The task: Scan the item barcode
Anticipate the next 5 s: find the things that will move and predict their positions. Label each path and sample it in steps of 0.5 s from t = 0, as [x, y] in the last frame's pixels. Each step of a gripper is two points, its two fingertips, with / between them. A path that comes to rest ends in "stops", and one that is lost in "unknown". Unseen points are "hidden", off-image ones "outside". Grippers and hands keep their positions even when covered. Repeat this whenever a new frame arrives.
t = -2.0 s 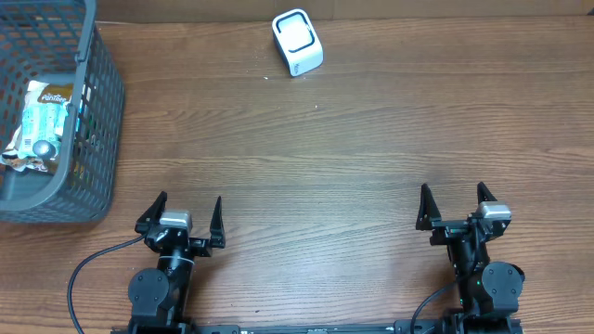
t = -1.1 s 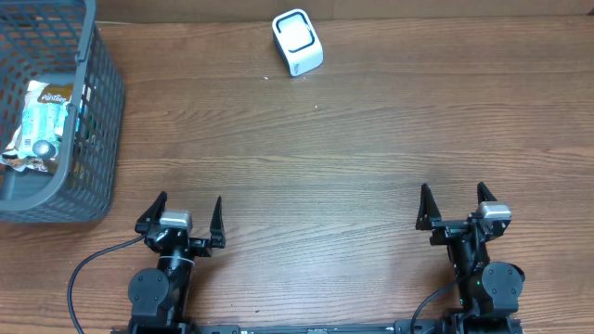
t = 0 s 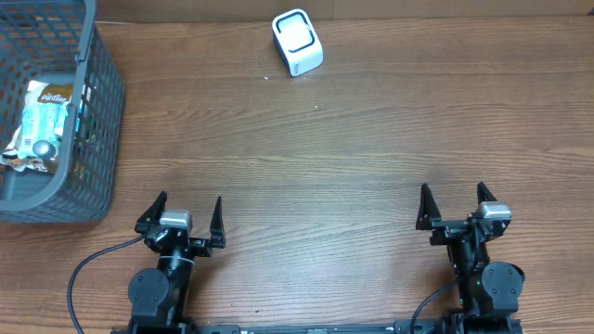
yellow bottle with silver cap: [53, 151] [53, 151] [53, 151] [53, 151] [53, 151] hidden [53, 151] [53, 151] [53, 151] hidden [30, 123]
robot's left gripper: [166, 193]/[216, 197] [166, 193]/[216, 197] [166, 193]/[216, 197] [153, 180]/[209, 187] [75, 157]/[156, 162] [125, 77]/[190, 84] outside/[63, 92] outside/[42, 119] [25, 166]/[72, 145] [52, 166]/[69, 159] [3, 117]/[17, 110]

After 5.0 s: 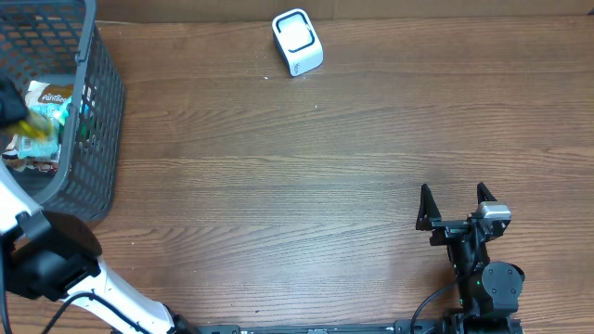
yellow bottle with silver cap: [30, 123] [32, 28] [191, 83] [297, 134] [325, 155] [342, 166] stops
robot's left gripper: [3, 117]/[17, 110] [5, 46]/[22, 39] [191, 84]/[206, 82] [284, 131]/[297, 130] [317, 148]/[329, 148] [334, 160]/[345, 160] [334, 163]/[346, 163] [334, 163]/[345, 163] [327, 163]/[352, 164] [320, 143]/[355, 144] [201, 47]/[247, 32]

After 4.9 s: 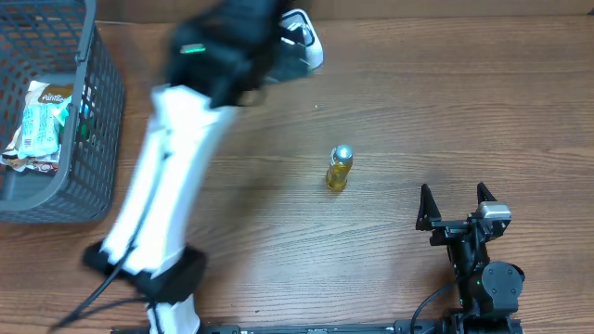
white jar with green lid: [80, 126] [80, 126] [80, 126] [80, 126] [80, 126] [80, 126] [80, 126] [80, 126] [71, 115] [28, 58] [153, 22]
robot's left gripper: [249, 60]/[293, 51] [19, 79]/[67, 34] outside/[24, 65] [33, 122]/[69, 87] [54, 120]/[87, 90] [58, 126]/[89, 98] [53, 137]/[88, 107] [60, 144]/[95, 115] [71, 140]/[88, 126] [8, 69]/[28, 48] [113, 21]/[140, 8]

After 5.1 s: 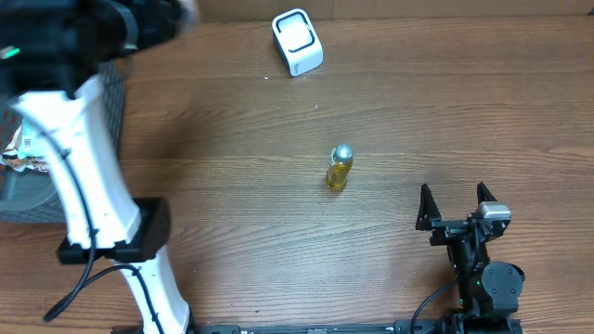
white jar with green lid: [178, 15] [261, 116] [276, 152] [291, 161] [297, 165] [299, 168] stops
robot's left gripper: [151, 26]/[178, 15] [244, 110]/[270, 106] [267, 149]/[288, 140] [285, 161]/[305, 151] [287, 162]/[307, 152] [284, 168]/[316, 151] [260, 136]/[302, 121] [186, 84]/[240, 82] [30, 88]/[99, 67] outside outside/[23, 106]

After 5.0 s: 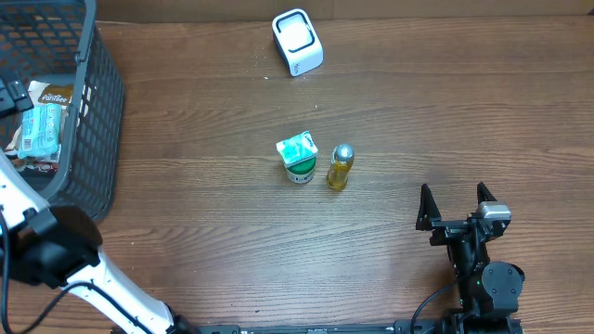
long light teal packet: [39, 129] [39, 129] [39, 129] [39, 129] hidden hidden hidden hidden [226, 124] [219, 159] [219, 159]
brown and cream snack bag: [45, 127] [45, 127] [45, 127] [41, 123] [26, 100] [11, 78] [39, 75] [132, 101] [226, 127] [217, 163] [217, 163]
robot's left gripper: outside/[23, 106] [14, 144]/[63, 131] [21, 145]/[69, 134] [31, 151]/[77, 141] [42, 153]/[66, 148] outside/[21, 101] [19, 63]/[46, 52] [160, 99]/[180, 93] [217, 149]/[233, 144] [212, 177]/[237, 166] [201, 126]/[239, 116]

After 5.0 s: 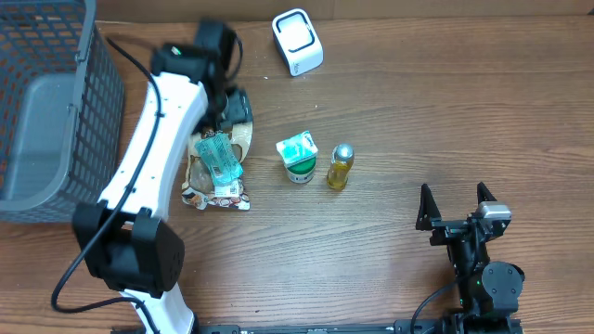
robot's left gripper: [201, 126]/[239, 116] [92, 73]/[151, 61] [61, 79]/[120, 63] stops
robot's right gripper: [426, 187]/[475, 184] [426, 187]/[475, 184] [426, 187]/[475, 184] [426, 187]/[475, 184] [426, 187]/[475, 184] [426, 187]/[475, 184] [426, 187]/[474, 184] [419, 192]/[465, 188] [432, 166]/[481, 167] [421, 123]/[464, 133] [357, 149]/[396, 155]

